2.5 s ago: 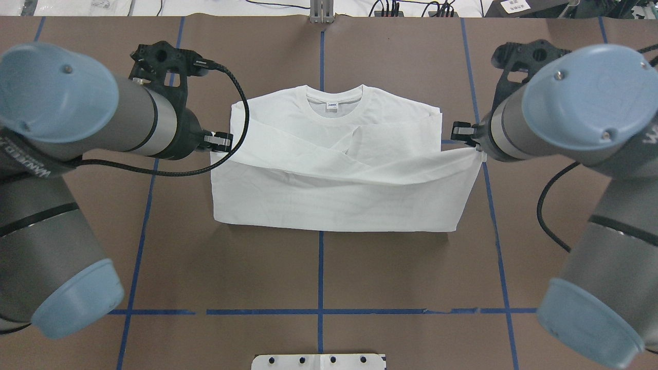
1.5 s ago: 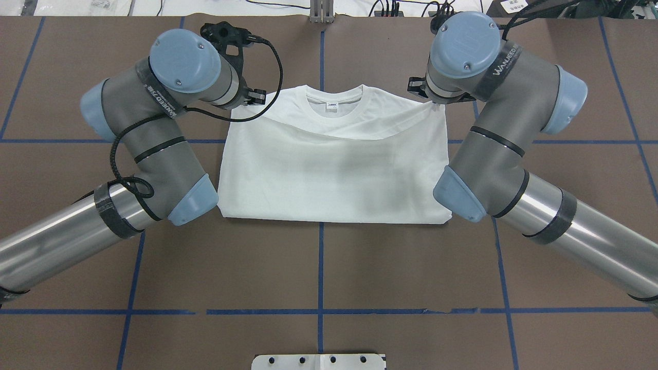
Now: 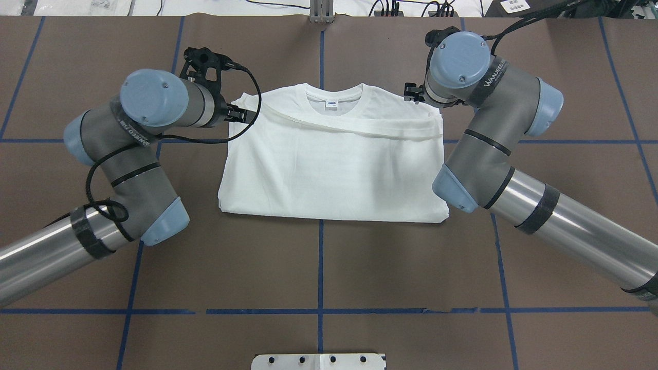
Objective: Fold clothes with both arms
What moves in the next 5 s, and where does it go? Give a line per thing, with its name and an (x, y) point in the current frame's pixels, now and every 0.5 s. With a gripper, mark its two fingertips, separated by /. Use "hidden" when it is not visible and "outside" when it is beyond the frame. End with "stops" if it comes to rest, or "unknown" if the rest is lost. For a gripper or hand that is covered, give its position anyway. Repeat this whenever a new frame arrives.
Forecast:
white T-shirt: (334, 156) (335, 156) (335, 156) (335, 156) (335, 156) (316, 152) (276, 145) (254, 131) (252, 125) stops
robot's left gripper: (215, 110)/(246, 118) (205, 170)/(239, 177) (210, 190)/(240, 197) (222, 195)/(236, 199) (232, 201)/(234, 202) (216, 184)/(216, 184) (154, 105)/(155, 106) (163, 55)/(164, 55) (163, 44)/(181, 52) (154, 53)/(187, 67) (163, 64)/(196, 76)
robot's right gripper: (419, 101)/(447, 103) (412, 104)/(450, 106) (411, 104)/(449, 107) (410, 106)/(448, 108) (410, 106)/(448, 109) (407, 109)/(445, 111) (403, 112)/(441, 115) (391, 117)/(429, 121) (370, 126)/(408, 133) (329, 135)/(364, 144) (313, 143)/(344, 150)

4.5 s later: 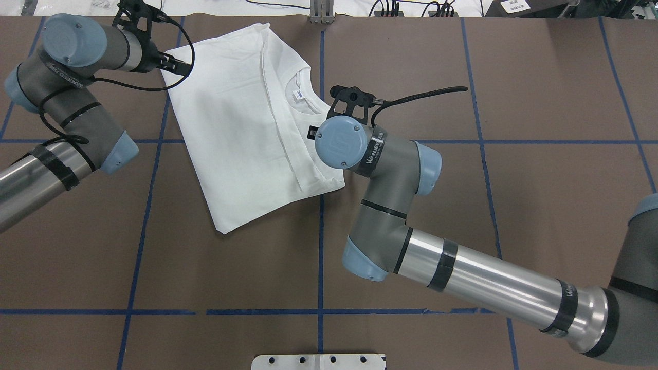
white T-shirt: (252, 125) (252, 125) (252, 125) (252, 125) (252, 125) (252, 125) (252, 125) (257, 128) (268, 133) (298, 153) (315, 171)
robot's left gripper: (155, 54)/(188, 68) (164, 64)/(196, 77) (164, 66)/(196, 78) (164, 66)/(197, 78) (164, 65)/(197, 78) (165, 66)/(197, 78) (165, 66)/(197, 78) (162, 67)/(194, 80) (164, 70)/(196, 82) stops
robot's right gripper: (325, 136)/(361, 145) (313, 143)/(344, 151) (316, 148)/(342, 155) (317, 149)/(341, 155) (318, 150)/(342, 156) (319, 151)/(342, 157) (323, 152)/(337, 156) (330, 153)/(331, 153) (343, 154)/(343, 155) (386, 188)/(387, 188) (382, 226)/(382, 226)

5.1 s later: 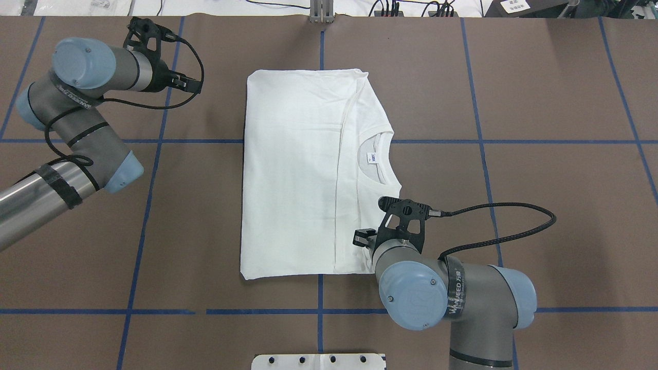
robot's left gripper: (167, 73)/(199, 85) (169, 74)/(201, 86) (170, 75)/(202, 87) (170, 74)/(202, 87) (166, 79)/(198, 91) (166, 80)/(198, 92) (168, 82)/(200, 94) (172, 85)/(203, 97) stops
robot's right gripper: (381, 231)/(381, 231) (370, 224)/(392, 227) (346, 178)/(387, 185) (329, 135)/(365, 141) (333, 130)/(366, 134) (342, 140)/(375, 141) (353, 144)/(385, 140) (354, 140)/(387, 135) (360, 142)/(393, 136) (391, 151)/(425, 142) (402, 150)/(437, 139)

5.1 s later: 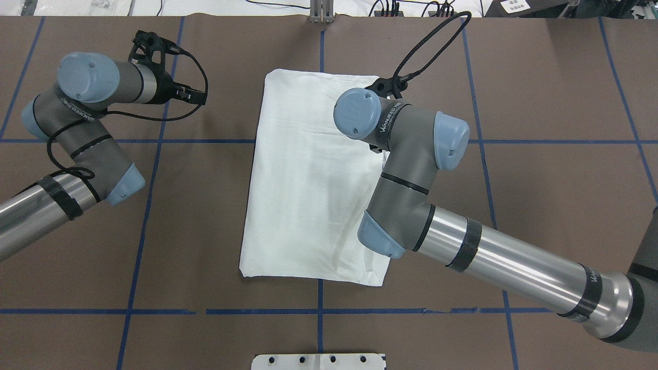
robot's left gripper: (173, 85)/(205, 97) (174, 85)/(205, 97) (174, 86)/(205, 97) (174, 86)/(206, 98) (175, 87)/(207, 99) (180, 86)/(211, 98) (176, 101)/(208, 110) (179, 160)/(211, 163) (214, 229)/(246, 225) (231, 260)/(263, 257) (242, 265)/(274, 263)
robot's right gripper: (397, 148)/(433, 138) (359, 169)/(398, 166) (342, 215)/(380, 215) (351, 231)/(388, 231) (383, 240)/(420, 238) (409, 245)/(452, 243) (399, 239)/(444, 238) (403, 235)/(445, 245) (396, 246)/(433, 265) stops

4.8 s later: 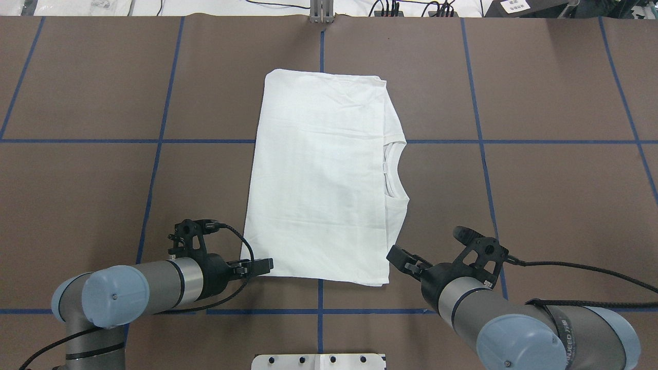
robot's left gripper: (239, 265)/(272, 262) (242, 266)/(274, 263) (241, 266)/(273, 264) (246, 265)/(271, 264) (259, 264)/(261, 264) stops
robot's right gripper: (395, 250)/(431, 269) (394, 251)/(431, 270) (394, 252)/(431, 270) (394, 253)/(431, 271) (394, 255)/(430, 273) (384, 265)/(419, 284) (364, 269)/(393, 293) (360, 263)/(384, 286) (360, 260)/(384, 283) (357, 259)/(381, 282) (354, 257)/(375, 277)

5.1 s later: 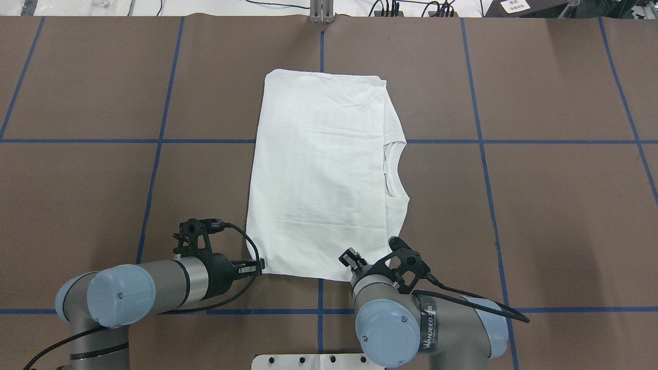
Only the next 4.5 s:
white T-shirt: (323, 177) (323, 177) (325, 178) (326, 189) (326, 214) (326, 219) (326, 203) (327, 194) (325, 191) (324, 189)
robot's left gripper: (263, 263)/(264, 263) (263, 263)/(264, 263) (266, 262)/(267, 262) (269, 265)/(271, 265) (256, 276)/(258, 276) (259, 271)/(261, 270) (269, 202)/(271, 202) (272, 149)/(273, 149) stops
robot's right gripper: (355, 257)/(374, 276) (357, 258)/(369, 271) (364, 260)/(365, 261) (369, 259)/(370, 260) (389, 289)/(390, 291) (391, 275)/(392, 277) (380, 227)/(381, 229) (377, 180)/(378, 181) (366, 162)/(367, 163) (367, 155)/(368, 156)

